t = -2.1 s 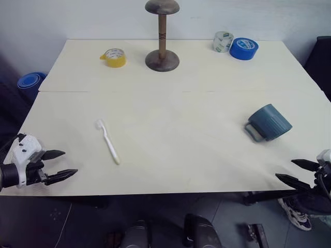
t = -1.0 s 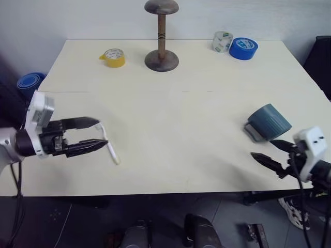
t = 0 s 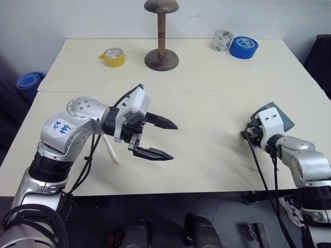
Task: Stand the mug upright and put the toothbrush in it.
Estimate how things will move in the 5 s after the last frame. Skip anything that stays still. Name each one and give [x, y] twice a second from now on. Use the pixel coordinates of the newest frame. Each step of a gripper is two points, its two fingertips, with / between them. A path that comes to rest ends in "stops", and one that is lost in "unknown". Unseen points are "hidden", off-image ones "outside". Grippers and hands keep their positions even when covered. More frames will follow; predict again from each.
teal mug: [272, 121] [269, 121] [196, 102] [166, 111] [155, 118] [150, 119] [150, 119] [150, 115] [155, 111] [173, 116] [179, 120]
white toothbrush: [108, 142] [108, 142] [102, 144] [102, 144] [102, 144] [102, 144] [100, 145] [96, 146] stops
left gripper: [178, 129]/[174, 158] [175, 125]/[173, 154] [144, 102]/[149, 127] [126, 99]/[133, 124] [129, 103]/[135, 128] [122, 105]/[128, 130] [111, 106]/[118, 130] [110, 104]/[118, 129] [112, 102]/[120, 126] [119, 100]/[125, 124] [122, 103]/[127, 125]
right gripper: [248, 127]/[241, 133] [248, 126]/[245, 136] [183, 106]/[177, 110] [162, 114]/[155, 118] [167, 124]/[156, 135] [162, 127]/[152, 143] [150, 131]/[145, 140] [146, 127]/[143, 133] [145, 121]/[142, 124] [162, 119]/[157, 121] [169, 125]/[165, 128]

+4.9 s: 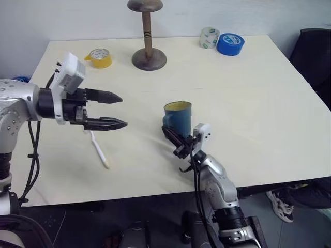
teal mug: [177, 120] [183, 122] [189, 125] [193, 127] stops
white toothbrush: [96, 146] [100, 145] [104, 143] [108, 142] [108, 142] [108, 142] [108, 142] [136, 110] [165, 77] [202, 52] [197, 75]
left gripper: [123, 100]/[128, 124] [119, 114]/[124, 130] [116, 128]/[120, 136] [117, 137]/[119, 139] [115, 138]/[118, 139] [113, 139]/[116, 138] [112, 139]/[115, 137] [139, 112]/[142, 111] [166, 84]/[168, 85] [201, 62]/[203, 64] [182, 70]/[183, 81]
right gripper: [167, 125]/[162, 127] [181, 124]/[176, 135] [196, 122]/[190, 144] [208, 119]/[202, 148] [205, 121]/[197, 150] [202, 123]/[193, 153] [199, 126]/[189, 156] [214, 123]/[202, 148] [229, 121]/[216, 141] [243, 119]/[228, 135] [244, 121]/[229, 137]

